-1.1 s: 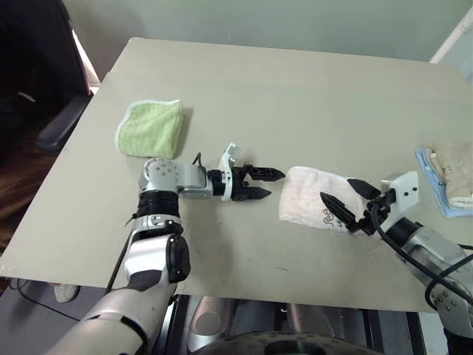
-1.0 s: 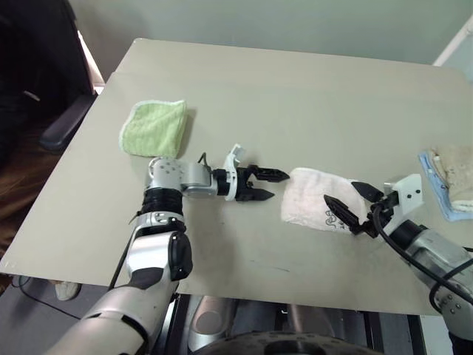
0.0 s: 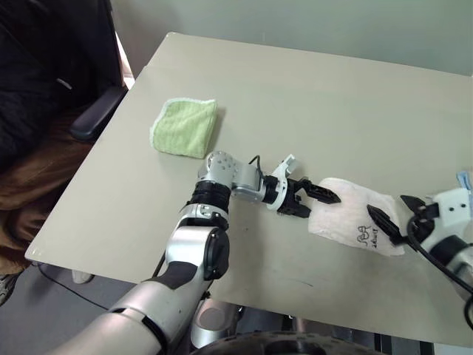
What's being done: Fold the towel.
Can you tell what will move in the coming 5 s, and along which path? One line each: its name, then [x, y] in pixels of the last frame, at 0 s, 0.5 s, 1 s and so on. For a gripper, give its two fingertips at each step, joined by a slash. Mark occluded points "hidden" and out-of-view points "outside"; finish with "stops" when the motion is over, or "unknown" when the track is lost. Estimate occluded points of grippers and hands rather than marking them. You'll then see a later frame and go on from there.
pale pink towel: [356, 216] [357, 217] [358, 218] [361, 218] [363, 216] [358, 199] [319, 135] [184, 43] [145, 84] [147, 102] [149, 114]
left gripper: [341, 201]/[320, 216] [346, 205]/[326, 219] [354, 210]/[333, 224] [359, 216]/[342, 226] [351, 216]/[350, 218] [356, 191]/[354, 194] [319, 124]/[317, 126] [193, 35]/[194, 38] [149, 71]/[152, 75] [150, 99]/[153, 103] [155, 112]/[157, 117]
right gripper: [367, 205]/[400, 195] [369, 220]/[401, 207] [369, 225]/[400, 211] [380, 224]/[413, 210] [381, 223]/[414, 210] [388, 213]/[419, 200] [404, 191]/[436, 178] [361, 192]/[387, 177] [347, 187]/[370, 170] [346, 193]/[368, 174] [346, 195]/[368, 175]

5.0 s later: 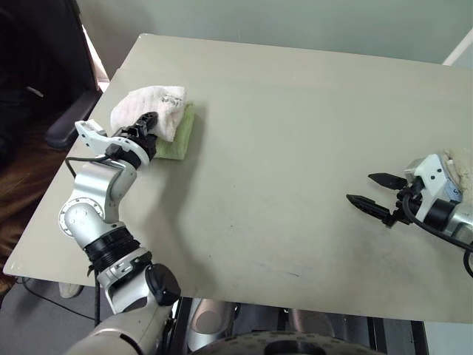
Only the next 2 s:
pale pink towel: [149, 114] [144, 121] [138, 123] [132, 124] [128, 125]
left gripper: [155, 112]/[157, 117] [161, 125]/[160, 150] [190, 151]/[194, 172] [222, 157]/[236, 177] [220, 151]/[232, 179]

